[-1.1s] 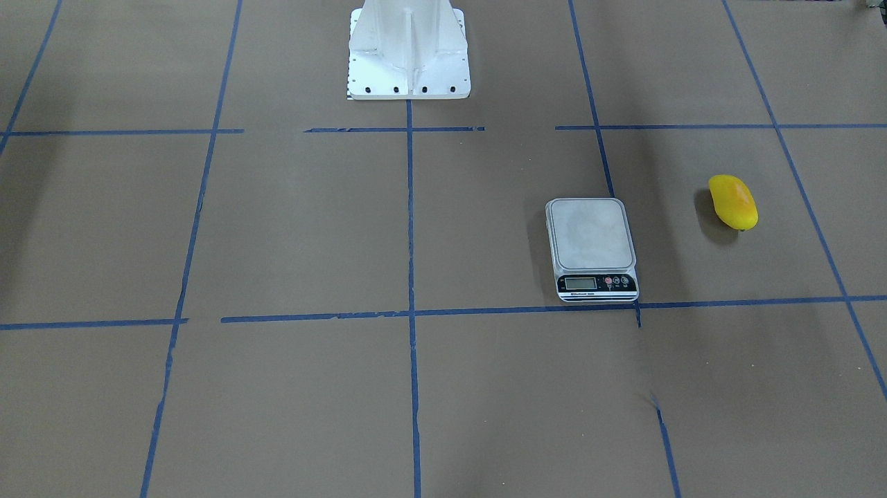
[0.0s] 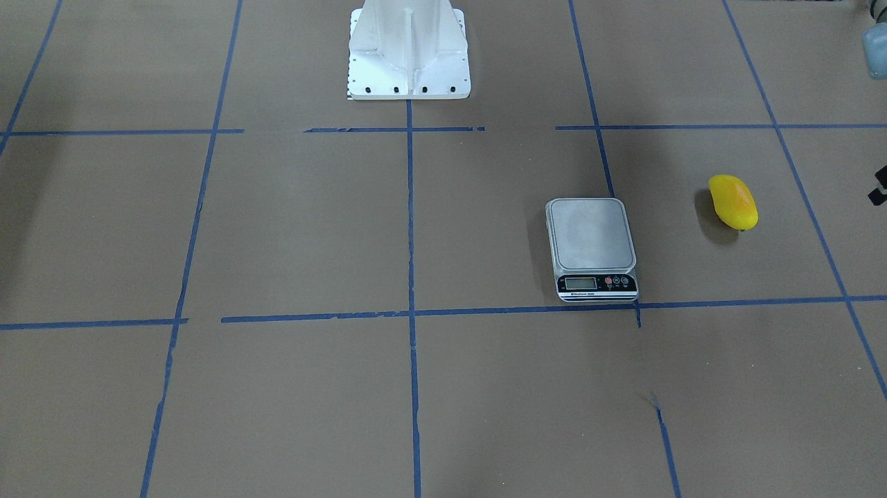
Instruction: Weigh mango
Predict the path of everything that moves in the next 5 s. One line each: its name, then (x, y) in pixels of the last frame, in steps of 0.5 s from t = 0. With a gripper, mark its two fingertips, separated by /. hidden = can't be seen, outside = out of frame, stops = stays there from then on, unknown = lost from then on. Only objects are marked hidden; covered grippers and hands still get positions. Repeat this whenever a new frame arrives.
yellow mango: (733, 202) (733, 202) (733, 202) (733, 199) (733, 188) (718, 188) (680, 204) (641, 220) (612, 230) (599, 232) (599, 232)
robot's left gripper: outside/(877, 201) (831, 202)/(788, 204) (777, 206)/(736, 210) (755, 203)/(714, 206) (741, 204)/(715, 205) (752, 174)/(724, 174) (767, 186)/(733, 189) (669, 220)/(636, 224) (617, 234)/(587, 237) (610, 234)/(577, 237) (640, 231)/(591, 234)

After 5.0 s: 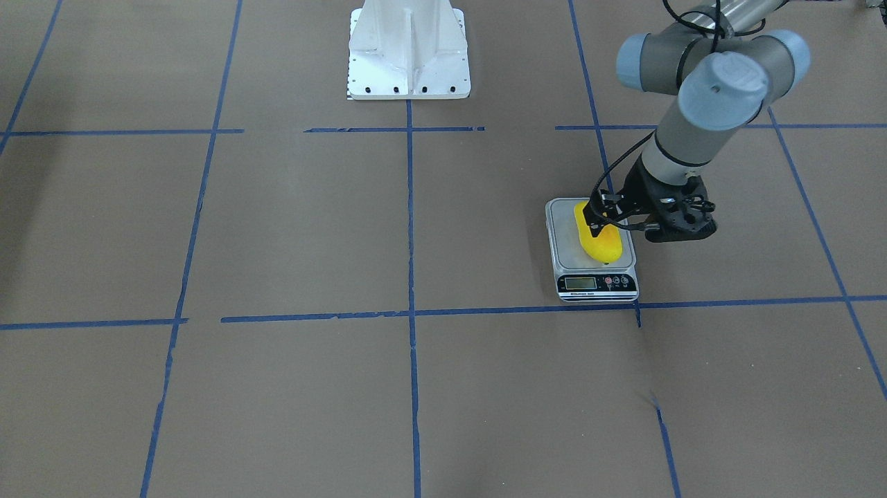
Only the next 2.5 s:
robot's left gripper: (644, 231)/(594, 234) (809, 232)/(744, 234) outside outside stops

